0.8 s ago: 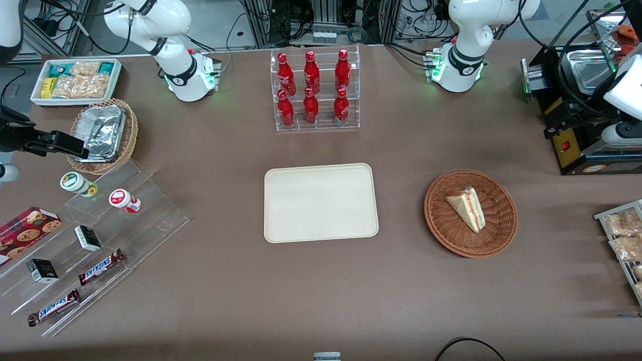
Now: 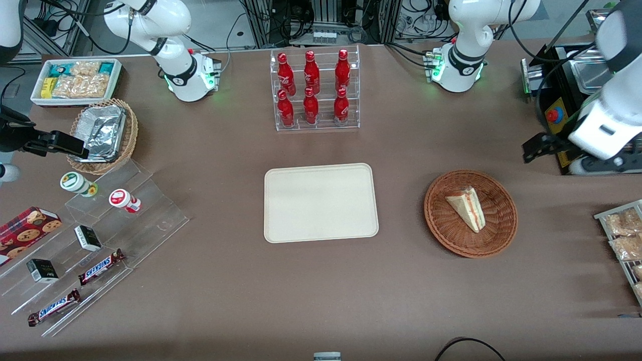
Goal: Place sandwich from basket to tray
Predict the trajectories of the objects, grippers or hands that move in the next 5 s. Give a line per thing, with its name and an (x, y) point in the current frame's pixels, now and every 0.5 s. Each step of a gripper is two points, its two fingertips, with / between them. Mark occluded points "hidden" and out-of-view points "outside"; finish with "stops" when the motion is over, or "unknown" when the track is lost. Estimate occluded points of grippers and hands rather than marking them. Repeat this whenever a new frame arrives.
wedge sandwich: (466, 209) (466, 209) (466, 209) (466, 209) (466, 209) (468, 210) (442, 207) (403, 200) (354, 191) (331, 199) (328, 203)
gripper: (526, 160)/(565, 157) (477, 191)/(506, 180) (466, 197)/(490, 184) (459, 202)/(482, 189) (456, 203)/(476, 191) (460, 201)/(468, 196) (473, 193)/(479, 190) (396, 176)/(401, 175) (345, 166)/(350, 166) (330, 182)/(335, 182) (325, 189)/(329, 189)

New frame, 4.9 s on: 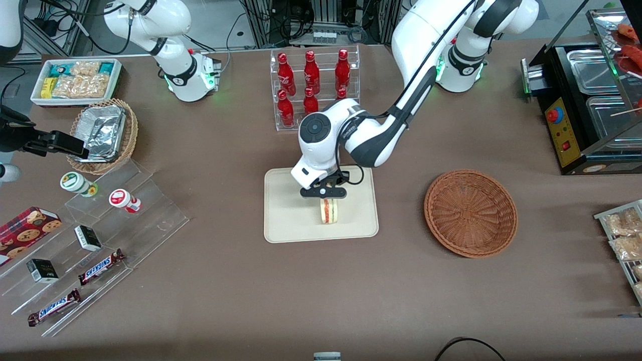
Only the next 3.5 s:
gripper: (327, 187)/(331, 187) (325, 191)/(329, 191) (320, 189)/(330, 189) (309, 189)/(335, 190) (337, 191)/(369, 187) (421, 190)/(458, 183) (491, 178)/(532, 176) (536, 157)/(580, 160)

